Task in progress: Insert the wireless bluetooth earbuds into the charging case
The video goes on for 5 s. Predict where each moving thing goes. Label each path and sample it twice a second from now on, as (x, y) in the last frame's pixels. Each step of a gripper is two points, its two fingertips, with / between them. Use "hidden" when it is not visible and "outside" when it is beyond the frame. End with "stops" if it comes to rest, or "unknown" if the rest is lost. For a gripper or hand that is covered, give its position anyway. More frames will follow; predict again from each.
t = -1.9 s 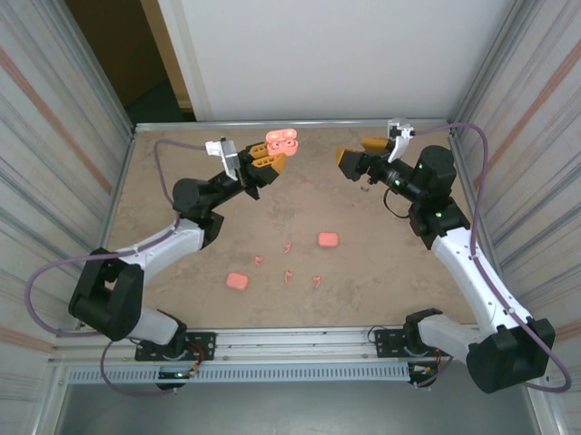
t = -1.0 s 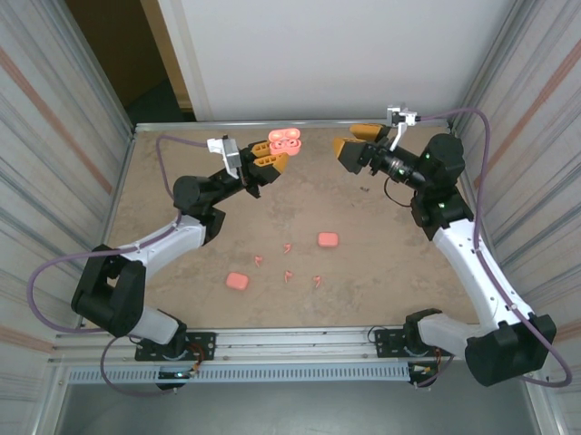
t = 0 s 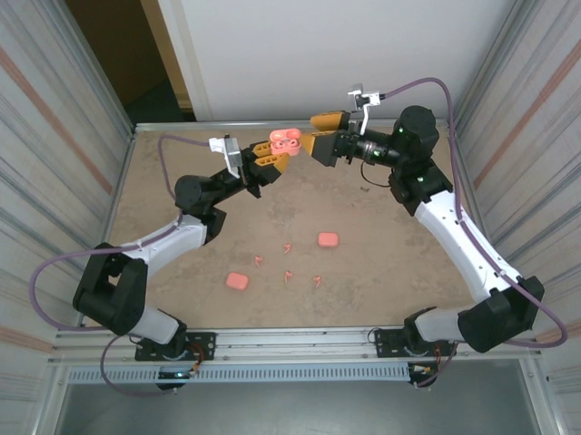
pink charging case: (286, 141) (287, 142) (288, 142) (289, 142) (289, 146) (289, 146) (280, 145) (268, 151) (254, 159) (241, 167) (240, 176)
robot's left gripper: (285, 150)/(287, 156) (287, 150)/(289, 156) (287, 150)/(289, 156) (287, 150)/(289, 156) (287, 150)/(289, 156) (287, 150)/(289, 156) (281, 150)/(283, 155) (260, 151)/(263, 154) (243, 158)/(246, 159) (238, 172)/(241, 172) (240, 180)/(244, 179)
robot's right gripper: (303, 137)/(312, 121) (290, 148)/(297, 130) (289, 151)/(295, 131) (291, 155)/(296, 132) (292, 162)/(297, 136) (293, 162)/(300, 136) (310, 157)/(326, 138) (325, 153)/(347, 141) (326, 157)/(349, 146) (328, 159)/(352, 149) (330, 161)/(353, 151)

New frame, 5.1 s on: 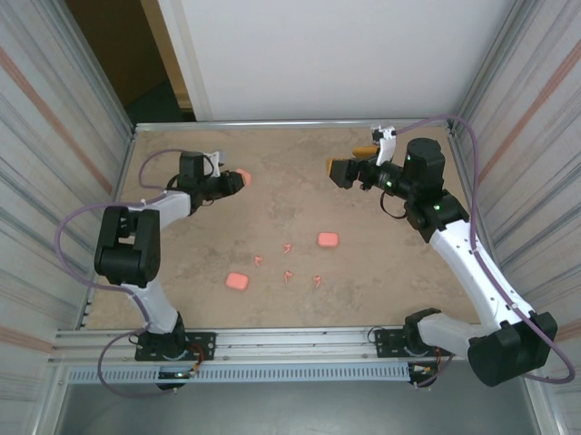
pink charging case: (241, 178) (242, 188) (243, 192) stops
robot's left gripper: (241, 182)/(244, 181) (242, 191)/(245, 189) (242, 195)/(246, 193) (236, 198)/(244, 195) (230, 190)/(240, 186) (211, 176)/(226, 173) (188, 178)/(212, 177) (179, 182)/(206, 181) (176, 183)/(204, 182) stops
robot's right gripper: (330, 160)/(353, 151) (329, 162)/(353, 152) (329, 163)/(353, 153) (329, 164)/(353, 154) (324, 173)/(349, 160) (289, 221)/(309, 195) (267, 250)/(284, 222) (256, 284)/(267, 254) (240, 288)/(247, 260) (236, 292)/(242, 265) (238, 292)/(243, 270)

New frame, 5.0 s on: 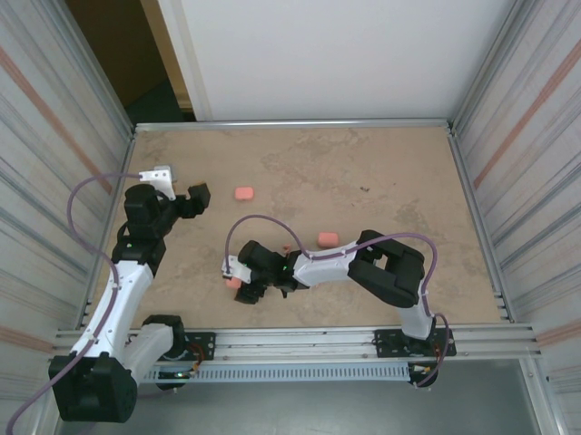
pink charging case: (237, 281) (236, 279) (239, 257) (255, 208) (270, 189) (275, 184) (275, 182) (276, 181) (276, 180) (275, 177) (269, 173)
robot's left gripper: (176, 186)/(204, 185) (176, 187)/(204, 185) (179, 185)/(206, 185) (194, 173)/(218, 179) (230, 174)/(243, 185) (261, 182)/(271, 193) (269, 182)/(275, 189) (273, 185)/(278, 190) (275, 185)/(277, 187) (275, 182)/(277, 184) (267, 176)/(270, 180)
robot's right gripper: (238, 292)/(243, 270) (237, 286)/(241, 272) (241, 263)/(245, 250) (257, 215)/(262, 201) (272, 198)/(277, 183) (277, 194)/(282, 179) (276, 191)/(282, 175) (276, 189)/(282, 174) (276, 189)/(282, 174) (278, 196)/(295, 161) (291, 189)/(313, 157)

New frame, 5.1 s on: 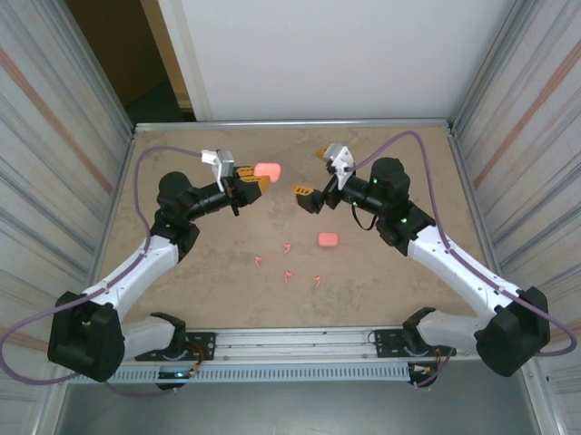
pink charging case: (267, 172) (264, 167) (262, 164) (262, 163) (262, 162) (260, 162) (252, 165) (245, 169) (240, 172) stops
robot's left gripper: (266, 175)/(268, 179) (262, 166)/(265, 172) (262, 166)/(265, 171) (261, 166)/(264, 171) (262, 166)/(265, 172) (262, 168)/(264, 173) (252, 171)/(256, 177) (242, 176)/(246, 183) (240, 179)/(244, 186) stops
robot's right gripper: (294, 185)/(316, 155) (286, 175)/(301, 147) (274, 166)/(287, 139) (272, 162)/(285, 137) (272, 155)/(286, 131) (275, 151)/(290, 128) (290, 167)/(307, 147) (292, 195)/(307, 186) (277, 225)/(289, 219) (268, 232)/(279, 226) (264, 238)/(274, 232)

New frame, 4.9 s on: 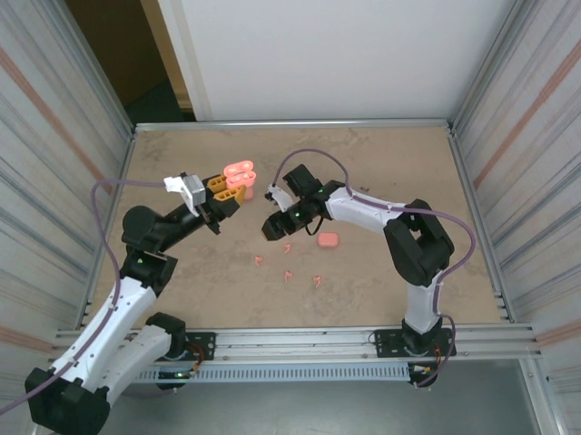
pink earbud: (258, 260) (258, 260) (258, 260) (258, 260) (259, 260) (259, 261) (260, 261) (265, 240) (274, 208) (277, 188) (270, 175)
robot's right gripper: (265, 236)/(275, 230) (258, 245)/(266, 239) (249, 253)/(257, 246) (246, 258)/(254, 251) (252, 262)/(259, 255) (255, 262)/(260, 257) (257, 260)/(260, 258) (264, 237)/(267, 234) (277, 204)/(280, 201) (281, 184)/(284, 181) (273, 172)/(276, 168)

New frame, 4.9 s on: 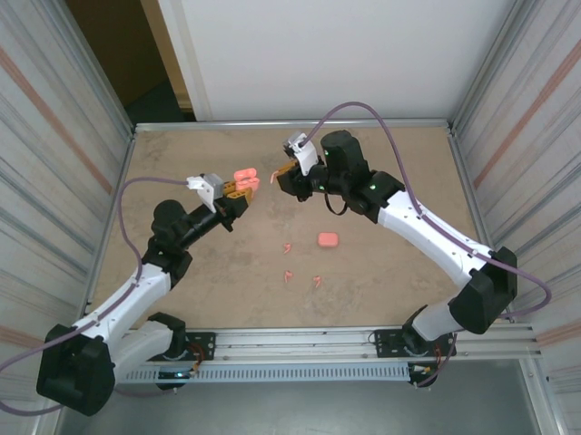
pink charging case: (246, 180) (249, 181) (249, 181) (249, 181) (249, 181) (249, 181) (248, 181) (246, 180) (241, 177) (237, 174) (234, 174)
pink earbud: (273, 177) (256, 168) (248, 172) (245, 176) (245, 180) (245, 181) (245, 182) (242, 183) (238, 180) (233, 178) (230, 179)
robot's left gripper: (246, 186)/(250, 190) (248, 187)/(252, 191) (248, 187)/(252, 191) (248, 187)/(252, 191) (249, 187)/(253, 191) (249, 187)/(253, 191) (249, 187)/(253, 191) (247, 186)/(251, 190) (241, 182)/(246, 186) (237, 181)/(242, 185) (234, 182)/(239, 186)
robot's right gripper: (276, 176)/(279, 172) (259, 167)/(262, 163) (250, 172)/(253, 168) (247, 176)/(249, 171) (247, 181)/(250, 176) (245, 182)/(249, 174) (242, 180)/(250, 167) (259, 175)/(271, 158) (275, 184)/(297, 162) (283, 186)/(307, 168) (288, 192)/(313, 178)

